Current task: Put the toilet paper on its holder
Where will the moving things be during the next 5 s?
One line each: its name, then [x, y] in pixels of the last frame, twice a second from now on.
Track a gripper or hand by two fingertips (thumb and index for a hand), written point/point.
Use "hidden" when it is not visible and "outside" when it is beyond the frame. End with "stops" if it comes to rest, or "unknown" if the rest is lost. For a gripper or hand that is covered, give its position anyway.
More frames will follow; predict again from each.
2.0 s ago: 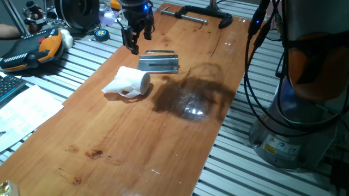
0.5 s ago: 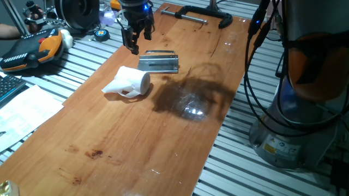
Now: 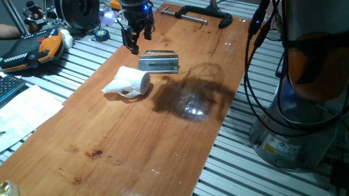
human hand: [34, 13]/[39, 10] [34, 13]/[39, 10] [34, 13]/[39, 10] [34, 13]/[39, 10] [34, 13]/[39, 10] [33, 13]/[39, 10] [32, 9]/[38, 6] outside outside [23, 2]/[30, 1] [25, 6]/[31, 4]
gripper: [135, 55]/[149, 41] [135, 55]/[149, 41] [139, 56]/[147, 44] [143, 54]/[145, 49] [144, 51]/[144, 51] [144, 51]/[144, 51] [144, 51]/[144, 51] [144, 51]/[144, 51] [144, 51]/[144, 51] [133, 62]/[136, 55] [128, 74]/[135, 61]

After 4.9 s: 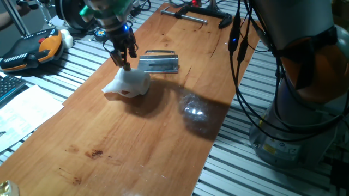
white toilet paper roll: [130, 82] [130, 82] [130, 82] [130, 82] [130, 82] [129, 82] [127, 79] [123, 72] [121, 68] [122, 66] [122, 64]
human hand: [24, 6]/[31, 4] [27, 8]/[34, 5] [27, 8]/[34, 5] [26, 7]/[33, 4] [28, 9]/[34, 6] [28, 9]/[35, 7] [26, 8]/[33, 5] [22, 5]/[29, 2] [19, 4]/[26, 1] stops
gripper: [129, 71]/[135, 60] [129, 82]/[137, 67] [129, 85]/[138, 70] [127, 81]/[138, 67] [128, 85]/[138, 71] [129, 87]/[139, 73] [131, 85]/[136, 75] [125, 74]/[129, 65] [124, 68]/[127, 59] stops

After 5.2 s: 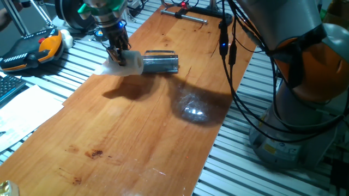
white toilet paper roll: [123, 64] [122, 60] [121, 57] [124, 54] [129, 53] [132, 54] [139, 55] [145, 54] [151, 53] [157, 53] [159, 53]
metal toilet paper holder: [159, 63] [159, 63] [159, 63] [159, 63] [159, 62] [159, 62] [159, 62] [162, 61] [167, 61] [172, 60] [173, 60]
human hand: [17, 3]/[24, 1] [18, 2]/[24, 0] [18, 2]/[24, 0] [20, 1]/[26, 0] [22, 2]/[28, 0] [24, 2]/[30, 0] [28, 2]/[35, 0] [32, 1]/[39, 0] [36, 1]/[42, 0] [39, 2]/[45, 0] [40, 2]/[46, 0]
gripper: [124, 66]/[128, 58] [123, 64]/[126, 57] [123, 60]/[125, 53] [127, 56]/[128, 49] [130, 56]/[132, 49] [134, 56]/[136, 49] [141, 57]/[142, 50] [148, 56]/[149, 49] [155, 56]/[156, 49] [161, 56]/[162, 48] [163, 55]/[163, 48]

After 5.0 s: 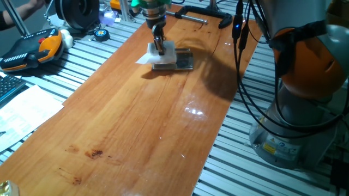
white toilet paper roll: [159, 53] [159, 52] [160, 50] [162, 48] [166, 48] [167, 48] stops
gripper: [163, 55]/[163, 48] [163, 55]/[163, 48] [163, 52]/[163, 46] [165, 50]/[166, 44] [170, 50]/[171, 44] stops

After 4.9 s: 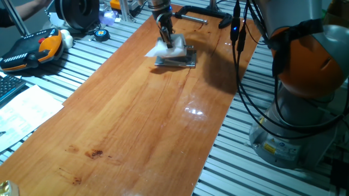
gripper: [171, 48]/[173, 42] [171, 49]/[173, 41] [170, 49]/[174, 39] [167, 47]/[171, 36] [164, 48]/[168, 37] [165, 47]/[168, 41] [168, 45]/[169, 41] [170, 44]/[171, 41] [172, 44]/[172, 41] [170, 46]/[172, 39] [160, 44]/[166, 33]

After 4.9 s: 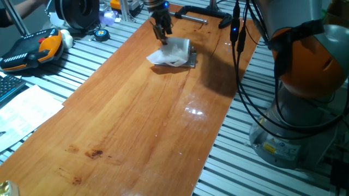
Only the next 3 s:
human hand: [42, 1]/[47, 0] outside outside outside [26, 3]/[33, 1] stops
gripper: [163, 44]/[168, 34] [149, 44]/[154, 36] [148, 44]/[150, 42] [149, 49]/[149, 49] [146, 59]/[146, 59] [142, 66]/[142, 66] [139, 70]/[139, 70]

